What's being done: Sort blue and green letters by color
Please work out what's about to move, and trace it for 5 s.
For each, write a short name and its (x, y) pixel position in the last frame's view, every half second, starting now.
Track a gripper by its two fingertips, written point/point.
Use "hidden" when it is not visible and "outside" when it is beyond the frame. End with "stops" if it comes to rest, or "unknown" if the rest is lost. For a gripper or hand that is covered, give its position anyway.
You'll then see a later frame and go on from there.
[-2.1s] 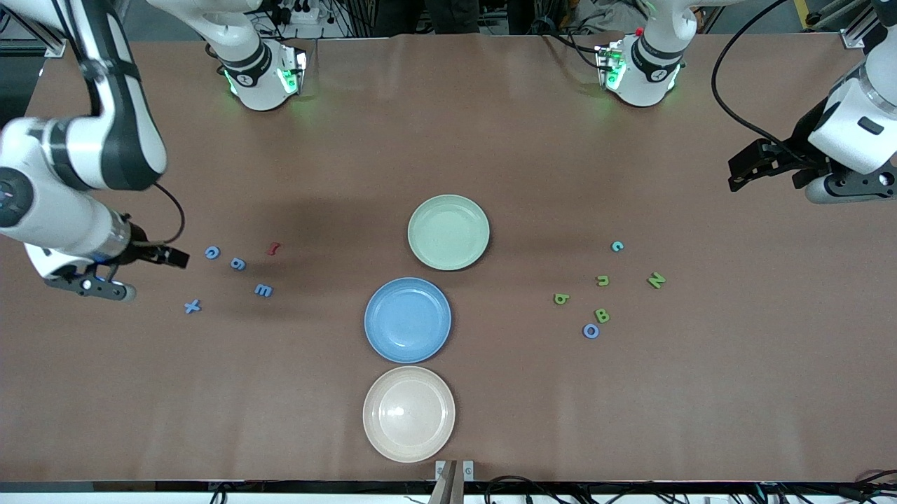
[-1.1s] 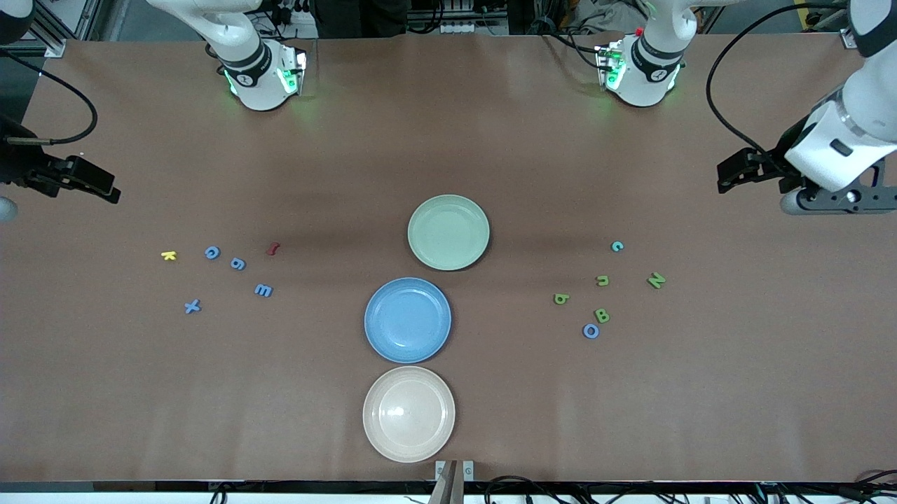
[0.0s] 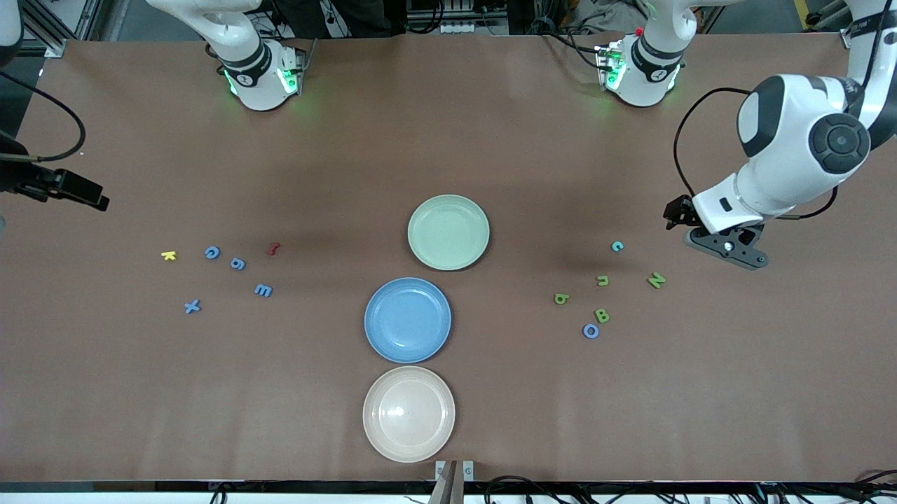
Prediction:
blue letter G: (212, 252) (212, 252) (212, 252) (212, 252) (212, 252) (212, 252) (212, 252) (212, 252) (233, 263) (267, 280) (301, 298)
robot's left gripper: (670, 227)/(713, 243) (658, 242)/(696, 262) (654, 258)/(685, 279) (650, 269)/(677, 288) (646, 278)/(670, 295) (645, 279)/(668, 295) (647, 279)/(668, 293) (653, 282)/(664, 290) (652, 285)/(663, 293) (600, 281)/(613, 289) (529, 255)/(543, 260)
robot's right gripper: (51, 197)/(105, 205) (93, 222)/(142, 229) (138, 239)/(180, 247) (168, 245)/(204, 255) (182, 245)/(214, 256) (191, 249)/(221, 260) (200, 248)/(225, 256) (207, 251)/(218, 255) (201, 252)/(213, 256) (214, 269)/(227, 271) (287, 296)/(301, 298)

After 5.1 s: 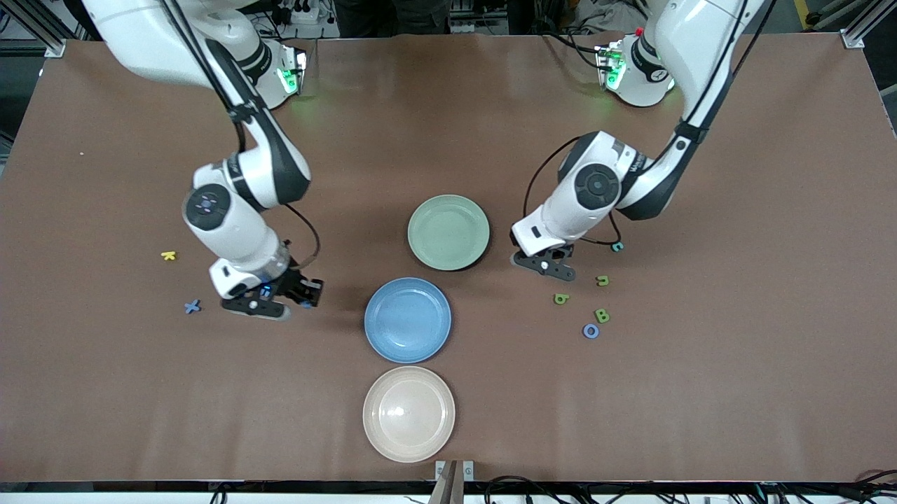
blue letter G: (307, 301) (370, 311) (390, 315) (401, 319) stops
robot's left gripper: (522, 251)/(535, 256) (495, 241)/(508, 243) (459, 233)/(472, 233) (448, 232)/(464, 231) (442, 249)/(478, 247) (500, 276)/(538, 284) (548, 281)/(584, 293) (578, 277)/(616, 280) (575, 273)/(613, 273) (579, 273)/(617, 272) (586, 274)/(623, 272)
robot's right gripper: (301, 300)/(315, 302) (366, 310)/(380, 311) (385, 313)/(399, 315) (377, 309)/(412, 316) (312, 311)/(347, 325) (234, 306)/(270, 317) (241, 296)/(274, 306) (241, 284)/(272, 295) (245, 279)/(274, 291) (255, 280)/(280, 291) (258, 287)/(270, 293)

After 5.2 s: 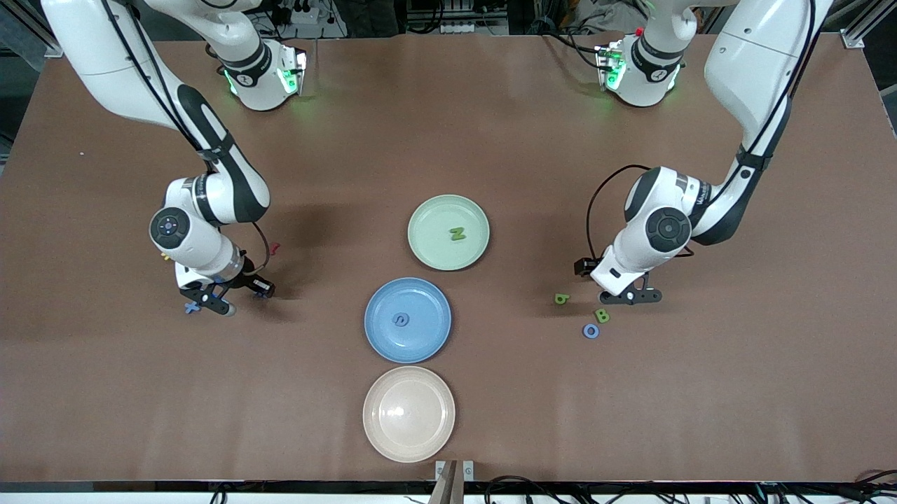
blue letter E: (264, 290) hidden hidden hidden (425, 319) stops
robot's left gripper: (583, 274)/(619, 272) (582, 274)/(614, 272) (583, 276)/(613, 275) (589, 278)/(614, 278) (596, 278)/(606, 278) (595, 280)/(606, 281) (549, 269)/(559, 269) (483, 237)/(493, 237) (444, 222)/(463, 219) (458, 255)/(497, 252) (516, 290)/(555, 293)
robot's right gripper: (258, 287)/(270, 293) (254, 296)/(267, 303) (303, 310)/(317, 317) (363, 317)/(377, 322) (391, 303)/(417, 314) (344, 315)/(377, 331) (272, 295)/(303, 313) (240, 267)/(267, 287) (223, 256)/(252, 274) stops

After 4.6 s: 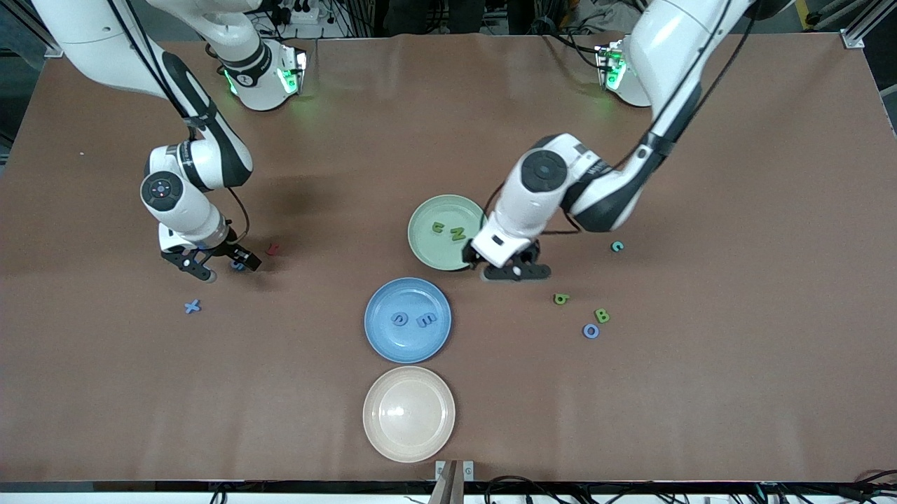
blue lowercase letter g: (237, 263) (237, 263) (237, 263) (237, 263) hidden hidden hidden hidden hidden (406, 344) (406, 344)
robot's left gripper: (474, 268)/(513, 267) (522, 293)/(561, 296) (532, 296)/(569, 302) (546, 300)/(578, 306) (554, 303)/(584, 308) (550, 302)/(579, 306) (549, 298)/(573, 301) (550, 298)/(564, 299) (522, 281)/(536, 282) (462, 243)/(476, 242) (445, 238)/(472, 235)
robot's right gripper: (226, 252)/(254, 267) (225, 255)/(250, 268) (230, 258)/(250, 269) (232, 262)/(243, 268) (228, 268)/(239, 274) (261, 294)/(272, 302) (333, 322)/(344, 329) (389, 311)/(405, 320) (362, 311)/(392, 330) (274, 321)/(307, 339) (198, 306)/(235, 313)

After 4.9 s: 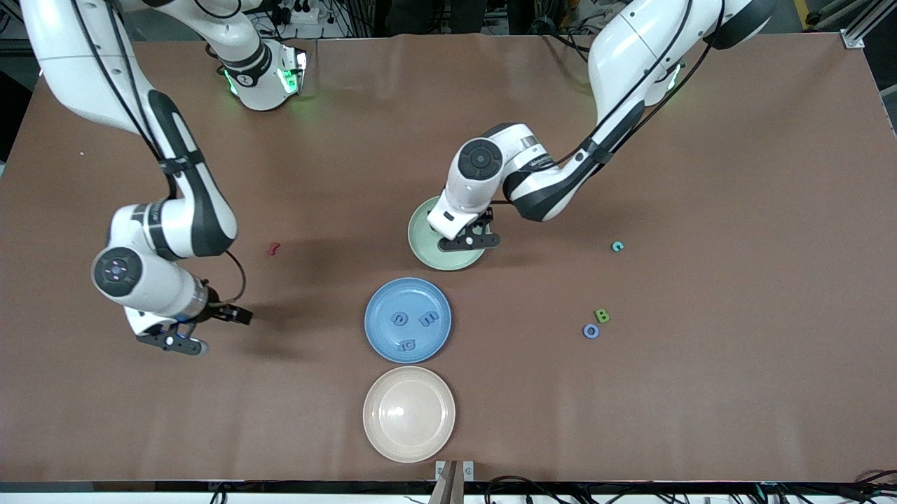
robot's left gripper: (443, 230)/(465, 228) (475, 280)/(513, 276) (559, 311)/(597, 317) (584, 315)/(617, 317) (585, 313)/(615, 311) (590, 311)/(618, 309) (590, 311)/(617, 309) (593, 312)/(618, 310) (597, 315)/(619, 313) (601, 316)/(611, 315) (584, 312)/(595, 311)
robot's right gripper: (210, 311)/(247, 321) (178, 299)/(215, 297) (171, 299)/(208, 297) (172, 303)/(209, 301) (173, 305)/(209, 304) (184, 309)/(199, 309) (186, 313)/(200, 315) (215, 325)/(226, 330) (297, 322)/(308, 328) (368, 315)/(380, 321) (374, 313)/(398, 326)

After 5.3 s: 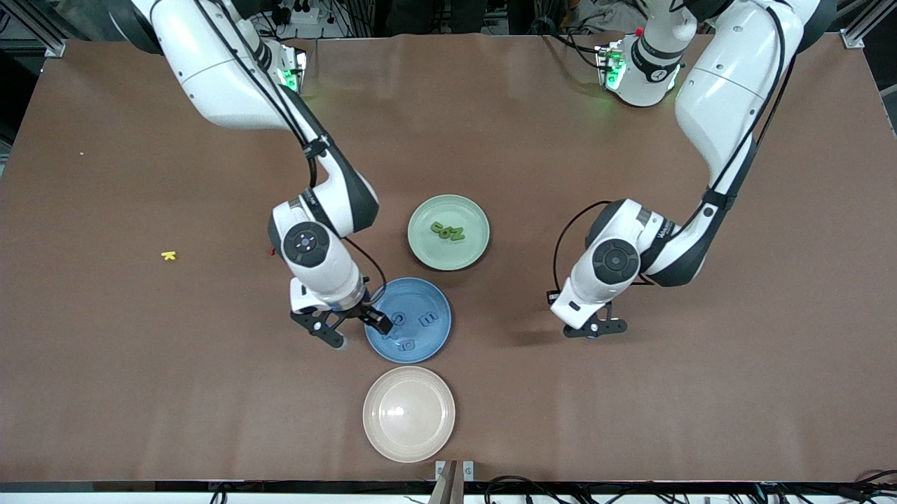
robot's left gripper: (564, 303)/(575, 302) (512, 276)/(522, 275) (471, 247)/(482, 246) (443, 222)/(457, 220) (432, 252)/(472, 246) (497, 293)/(543, 288) (572, 296)/(624, 294) (672, 276)/(728, 276) (719, 245)/(778, 242) (736, 222)/(796, 221) (743, 206)/(803, 204)
robot's right gripper: (350, 310)/(382, 330) (278, 315)/(313, 333) (198, 313)/(239, 323) (136, 282)/(183, 290) (84, 227)/(134, 239) (7, 179)/(59, 196) outside/(52, 187) (3, 178)/(57, 193) (5, 180)/(60, 193) (23, 182)/(79, 193) (32, 183)/(89, 193)

